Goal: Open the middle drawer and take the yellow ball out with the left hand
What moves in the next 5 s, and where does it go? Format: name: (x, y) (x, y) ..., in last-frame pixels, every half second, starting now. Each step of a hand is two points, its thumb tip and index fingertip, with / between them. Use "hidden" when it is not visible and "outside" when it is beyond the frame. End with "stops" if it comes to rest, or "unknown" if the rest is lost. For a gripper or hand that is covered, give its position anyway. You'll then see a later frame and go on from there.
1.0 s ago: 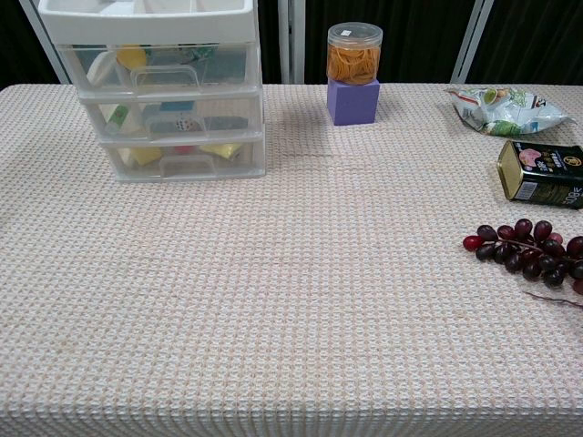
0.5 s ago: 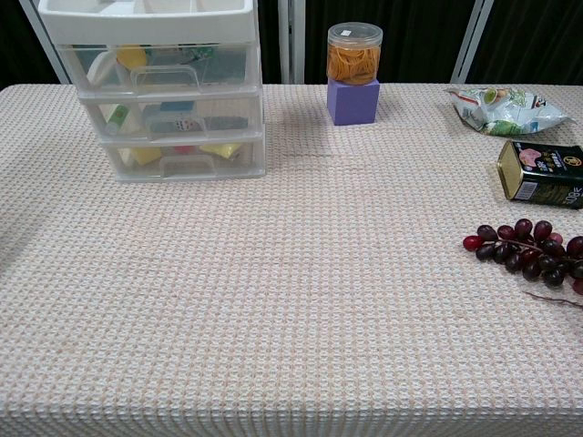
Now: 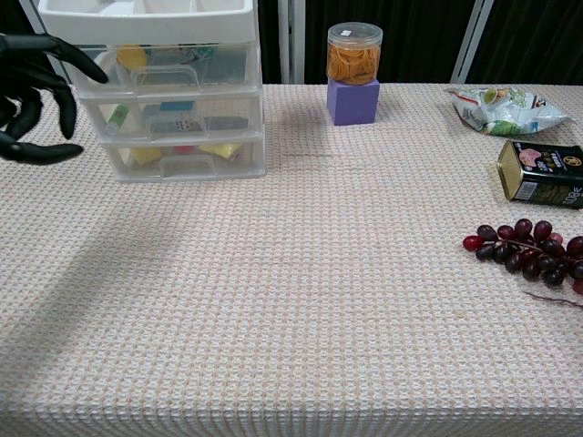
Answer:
clear plastic drawer: (164, 63) (164, 63) (164, 63) (164, 63) (162, 61) (160, 66) (160, 66) (160, 66) (160, 67) (158, 73) (152, 88)
yellow ball-shaped toy: (131, 56) (131, 56) (131, 56) (131, 56) (131, 55) (126, 60) (128, 59) (128, 59) (127, 60) (122, 66) (109, 84)
left robot hand: (82, 149)/(106, 80) (180, 137)/(180, 86) (180, 122)/(173, 86) (191, 103)/(191, 78) (186, 93)/(190, 78) (171, 115)/(179, 97) (133, 119)/(144, 90) (96, 84)/(111, 40) (117, 92)/(130, 54) (123, 99)/(138, 74) (111, 119)/(127, 99)

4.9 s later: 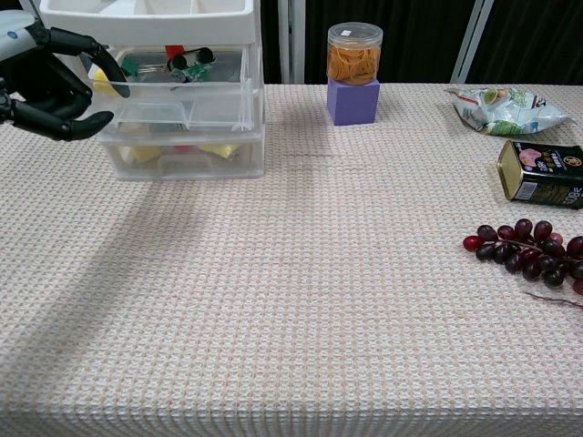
clear plastic drawer: (153, 86) (148, 99) (143, 96) stops
yellow ball-shaped toy: (110, 81) (105, 96) (101, 98) (101, 98) (101, 99) (100, 99) (97, 92) (106, 75) (184, 159) (250, 242) (304, 214)
left robot hand: (112, 115)/(128, 95) (107, 137)/(125, 117) (67, 141)/(103, 77) (62, 67)/(79, 44) (86, 97)/(108, 68) (88, 112)/(116, 82) (85, 110)/(109, 83) (97, 97)/(120, 64) (172, 178)/(203, 145) (219, 251)/(267, 218) (210, 228)/(317, 142)

